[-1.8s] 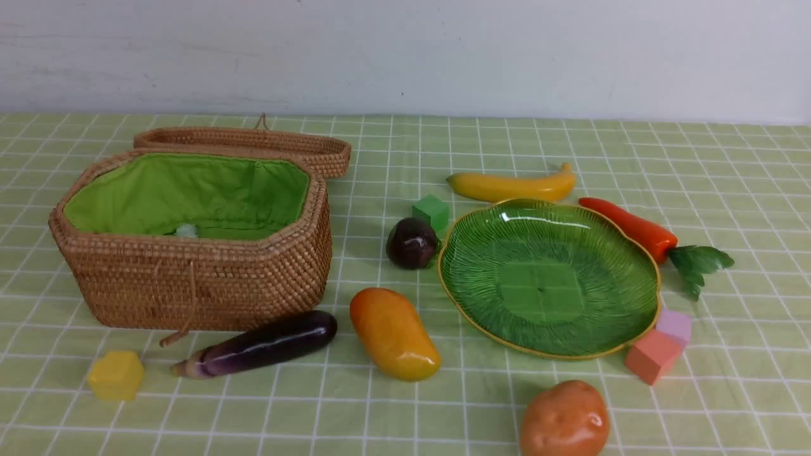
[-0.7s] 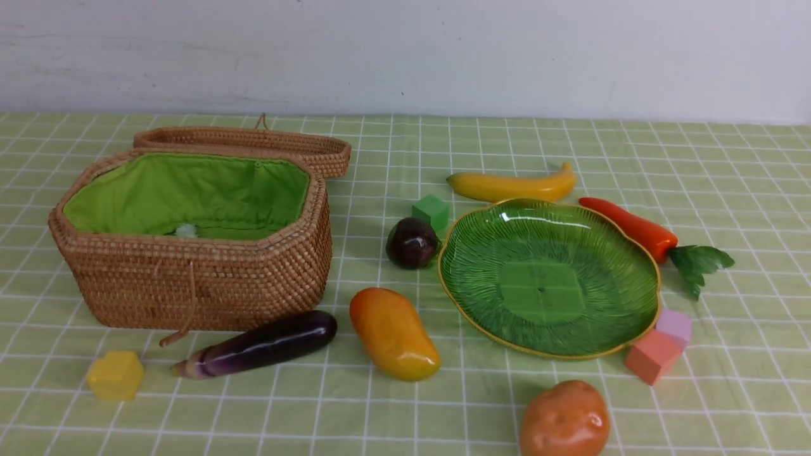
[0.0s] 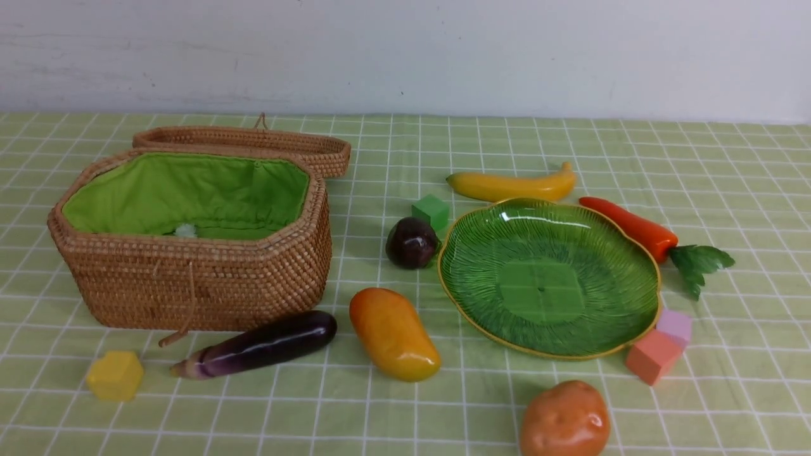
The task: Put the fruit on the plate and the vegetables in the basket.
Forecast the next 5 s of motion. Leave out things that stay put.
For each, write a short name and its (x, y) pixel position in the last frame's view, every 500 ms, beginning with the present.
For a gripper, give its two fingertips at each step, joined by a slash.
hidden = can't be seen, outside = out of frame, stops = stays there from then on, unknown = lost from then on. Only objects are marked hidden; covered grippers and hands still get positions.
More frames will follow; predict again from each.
robot's left gripper: outside (35, 364)/(35, 364) (163, 347)/(163, 347) (215, 374)/(215, 374) (246, 351)/(261, 382) (245, 343)/(266, 393) (242, 351)/(262, 400) (239, 340)/(260, 389) (240, 343)/(259, 388) (252, 338)/(272, 382) (254, 339)/(272, 384)

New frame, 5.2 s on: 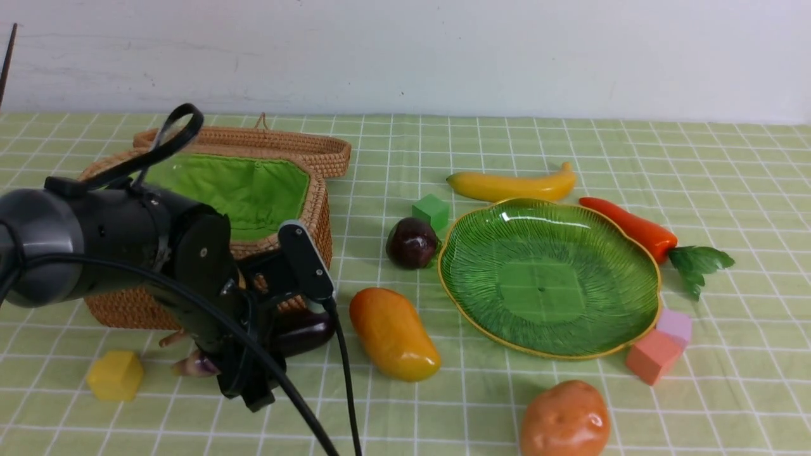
purple eggplant: (261, 346) (261, 346) (261, 346) (264, 359) (269, 376) (273, 393) (252, 332) (224, 251) (196, 170) hidden hidden
robot's left gripper: (252, 341)/(270, 386) (248, 334)/(267, 379) (248, 327)/(267, 373) (253, 332)/(269, 376) (251, 374)/(264, 405) (251, 388)/(265, 420) (235, 268)/(254, 307) (155, 146)/(177, 182) (164, 145)/(190, 191) (158, 143)/(195, 163) (383, 380)/(395, 383)

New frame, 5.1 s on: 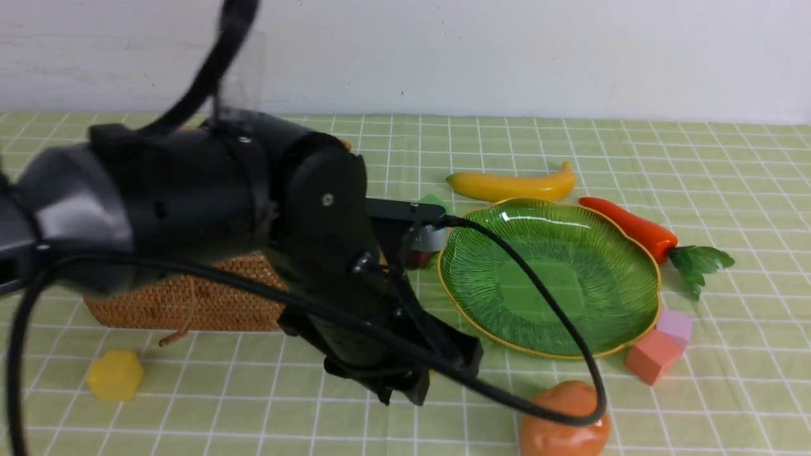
orange-yellow mango: (394, 333) (394, 333) (394, 333) (391, 338) (389, 336) (431, 290) (564, 252) (578, 282) (590, 304) (578, 294) (579, 293)
robot's left gripper: (391, 387)/(419, 393) (375, 345)/(440, 348) (374, 331)/(436, 334) (363, 345)/(422, 352) (356, 354)/(409, 365) (403, 279)/(462, 294) (543, 263)/(590, 287) (545, 254)/(599, 285) (503, 228)/(503, 228) (418, 231)/(418, 231) (422, 173)/(443, 209)

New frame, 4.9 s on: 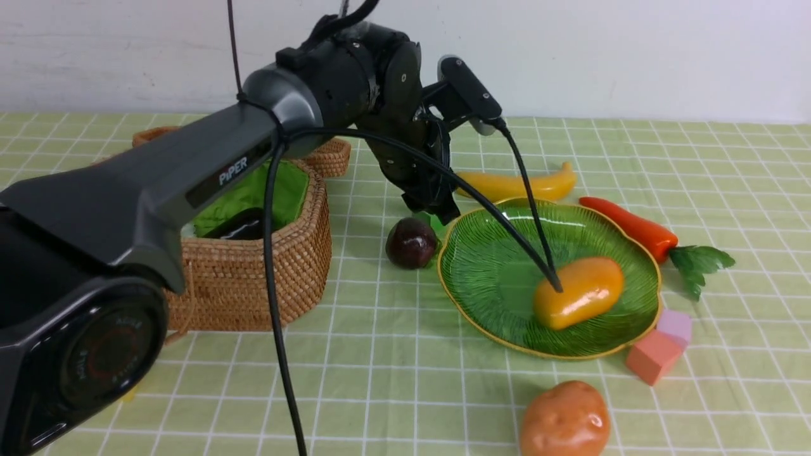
dark purple round fruit: (412, 243) (410, 240) (410, 240) (412, 242) (412, 242) (412, 243) (428, 225) (525, 232) (526, 252) (527, 269) (527, 269)
robot's left gripper: (422, 180)/(440, 207) (420, 191)/(433, 236) (412, 207)/(424, 251) (409, 217)/(423, 259) (415, 221)/(423, 264) (412, 222)/(419, 263) (429, 203)/(443, 244) (518, 211)/(546, 247) (517, 194)/(553, 237) (470, 108)/(470, 108) (248, 112)/(248, 112)
robot's right gripper: outside outside outside outside outside outside outside outside outside outside (804, 335)/outside

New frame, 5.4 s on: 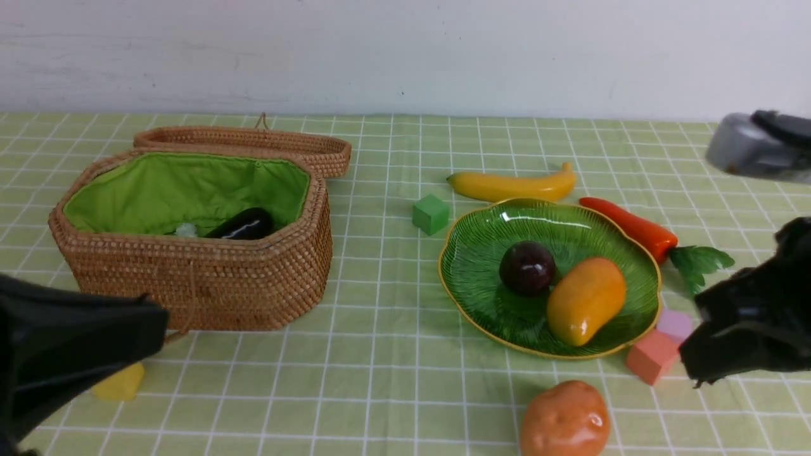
orange-brown potato: (565, 423) (565, 423) (563, 422) (553, 420) (556, 423) (572, 434) (587, 443) (496, 320) (373, 226) (246, 173) hidden
robot's left gripper: (155, 325)/(155, 325) (86, 327)/(86, 327) (91, 356)/(91, 356) (98, 372)/(98, 372) (100, 375)/(100, 375) (100, 376)/(100, 376) (99, 386)/(99, 386) (79, 351)/(79, 351) outside outside outside
robot's right gripper: (683, 363)/(694, 362) (629, 416)/(662, 413) (544, 401)/(615, 426) (523, 408)/(587, 433) (520, 417)/(585, 430) (540, 429)/(607, 438) (553, 450)/(622, 455) (512, 364)/(581, 362) (236, 162)/(302, 152) (199, 179)/(255, 162) (237, 144)/(284, 123)

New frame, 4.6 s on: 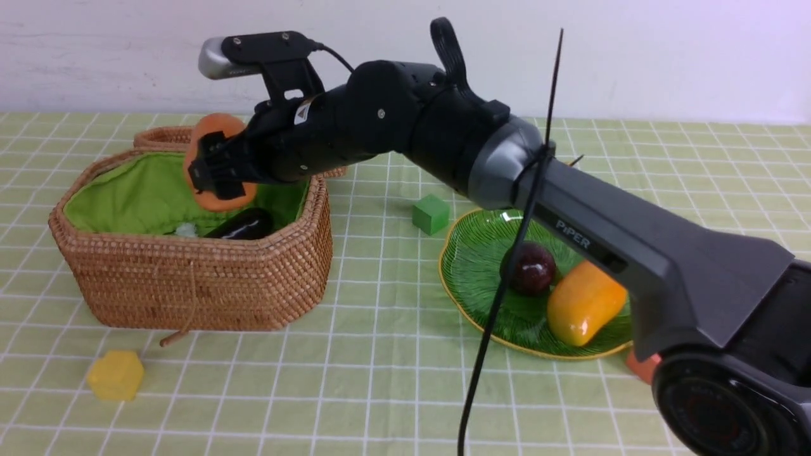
yellow banana: (513, 186) (513, 186) (513, 186) (513, 186) (513, 186) (513, 186) (513, 186) (511, 187) (501, 190) (494, 184) (499, 136)
robot's left gripper: outside outside (69, 353)/(69, 353) (106, 390)/(106, 391) (107, 385)/(107, 385) (107, 384)/(107, 384) (107, 384)/(108, 385) (107, 384)/(108, 385) (107, 401)/(108, 402) (106, 410)/(107, 412) (107, 386)/(108, 388)
robot's right gripper: (198, 175)/(256, 157) (263, 123)/(300, 105) (442, 80)/(442, 80) (705, 182)/(708, 182) (587, 141)/(612, 143) (557, 146)/(591, 160) (554, 163)/(591, 172) (544, 171)/(579, 182) (535, 169)/(555, 178) (531, 157)/(549, 169) (538, 105)/(557, 117)

